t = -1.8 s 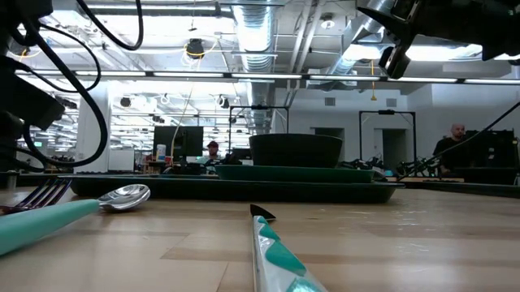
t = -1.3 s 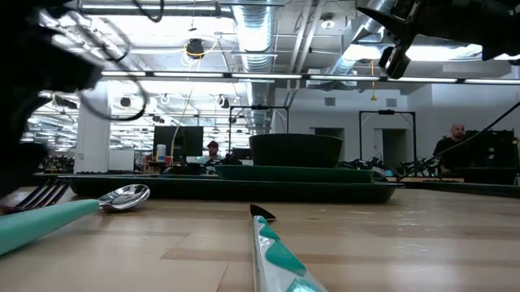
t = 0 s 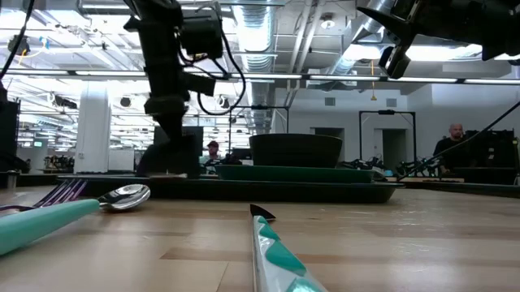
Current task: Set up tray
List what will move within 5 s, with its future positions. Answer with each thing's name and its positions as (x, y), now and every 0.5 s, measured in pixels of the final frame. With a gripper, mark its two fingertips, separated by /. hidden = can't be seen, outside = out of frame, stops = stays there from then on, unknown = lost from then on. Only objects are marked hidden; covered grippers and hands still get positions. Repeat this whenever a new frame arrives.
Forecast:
black cloth napkin: (168, 161) (178, 164) (183, 166) (182, 173) (179, 178) stops
purple metal fork: (47, 199) (47, 199) (47, 199) (47, 199) (47, 199) (47, 199) (47, 199) (47, 199) (50, 199) (52, 199) (54, 174)
robot's left gripper: (181, 147)/(181, 147) (191, 158)/(191, 158) (193, 156)/(193, 158) (193, 155)/(192, 159) (168, 117)/(173, 115) (89, 56)/(100, 51) outside outside outside/(18, 223) outside outside
robot's right gripper: outside/(357, 8) outside/(356, 7) outside/(356, 7) outside/(356, 7) outside/(356, 9) (364, 5)/(360, 17) (364, 11)/(360, 23) (364, 12)/(360, 24) (368, 4)/(364, 16) outside/(366, 12) outside/(366, 12)

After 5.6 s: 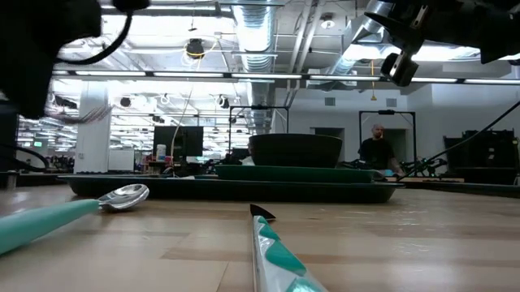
purple metal fork: (54, 115) (97, 87) (143, 127) (149, 147) (155, 167) (158, 175) (158, 177) (158, 178) hidden hidden hidden
robot's left gripper: (41, 118)/(41, 118) (123, 91)/(123, 91) (150, 132)/(150, 132) (160, 168)/(160, 168) (161, 174)/(161, 174) (160, 174)/(161, 174) (159, 174)/(163, 174) (162, 155)/(166, 155) (173, 63)/(178, 59) (140, 52)/(168, 30) (155, 13)/outside
robot's right gripper: (371, 2)/(366, 14) (371, 2)/(366, 15) (371, 2)/(366, 15) (371, 3)/(366, 16) (371, 5)/(366, 18) (371, 6)/(367, 19) (371, 6)/(367, 19) (371, 11)/(367, 23) (373, 27)/(369, 40) (372, 33)/(368, 45) (370, 49)/(367, 60)

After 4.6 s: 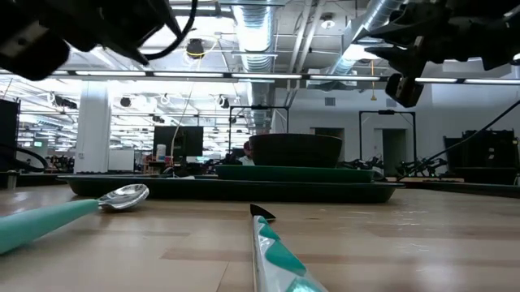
spoon with mint handle: (69, 213) (69, 213) (69, 213) (69, 213) (69, 213) (68, 212) (67, 211) (66, 210) (62, 156) (65, 115) (99, 128)
robot's left gripper: (154, 54)/(182, 30) (143, 1)/outside outside (78, 74)/(113, 69) (83, 130)/(118, 129) (55, 177)/(95, 176) (59, 178)/(98, 177) (32, 228)/(74, 226) (42, 231)/(54, 231) (110, 102)/(120, 101) (171, 59)/(176, 59)
robot's right gripper: (370, 38)/(366, 49) (369, 53)/(367, 64) (376, 45)/(373, 57) (398, 5)/(391, 17) (400, 1)/(393, 14) (400, 1)/(393, 14) outside/(396, 10) stops

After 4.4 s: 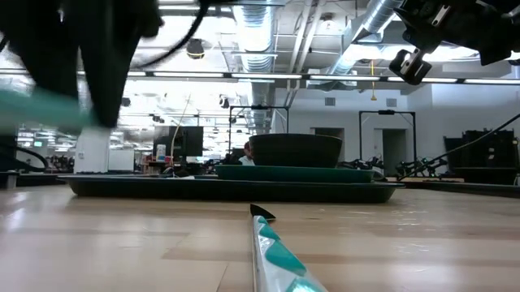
spoon with mint handle: (58, 112) (92, 126) (126, 140) (160, 153) (166, 164) (169, 172) (169, 175) hidden hidden hidden hidden
robot's left gripper: (90, 133)/(102, 132) (166, 60)/(172, 60) (155, 101)/(159, 101) (164, 157)/(168, 156) (167, 161)/(170, 161) (169, 174)/(172, 174) (165, 175)/(172, 174) (175, 165)/(184, 163) (248, 42)/(257, 33) outside (312, 80)/(352, 61)
robot's right gripper: outside/(396, 10) outside/(397, 10) outside/(400, 9) (409, 6)/(402, 19) (407, 6)/(401, 19) (399, 10)/(394, 23) (399, 9)/(394, 22) (399, 9)/(394, 22) (400, 9)/(394, 22) (403, 23)/(398, 35) (404, 21)/(398, 34)

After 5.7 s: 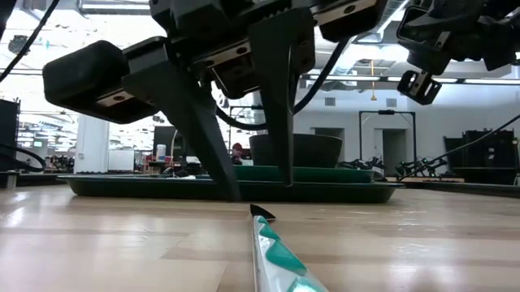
knife with teal and white handle: (275, 253) (255, 254) (236, 255) (216, 256) (146, 249) (118, 246) (118, 246) (118, 246) (118, 246) (119, 244) (110, 204)
robot's left gripper: (249, 200)/(293, 186) (257, 258)/(307, 245) (232, 273)/(245, 271) (218, 263)/(221, 262) (198, 106)/(199, 106) (198, 88)/(198, 87) (188, 99)/(226, 85) (172, 162)/(213, 152) (141, 261)/(190, 257) (113, 288)/(154, 289) (131, 262)/(138, 262)

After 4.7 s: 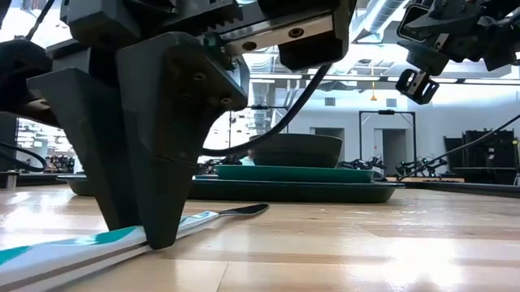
knife with teal and white handle: (119, 243) (104, 178) (159, 21) (212, 17) (198, 78) (168, 156) (177, 169) (179, 176) hidden hidden hidden
robot's left gripper: outside (129, 195)/(135, 195) (162, 31)/(167, 31) (238, 18)/(240, 17) (171, 78)/(173, 77) (173, 156)/(175, 156) (179, 173)/(181, 173) (175, 184)/(177, 183) (176, 187)/(181, 185) (175, 187)/(183, 185) (190, 176)/(198, 173)
robot's right gripper: (406, 31)/(400, 44) (406, 31)/(400, 44) (406, 31)/(400, 43) (410, 28)/(404, 40) (410, 29)/(404, 42) (406, 35)/(401, 48) (396, 44)/(392, 55) (396, 43)/(392, 55) (392, 47)/(387, 58) (379, 96)/(377, 102) (380, 89)/(378, 95)

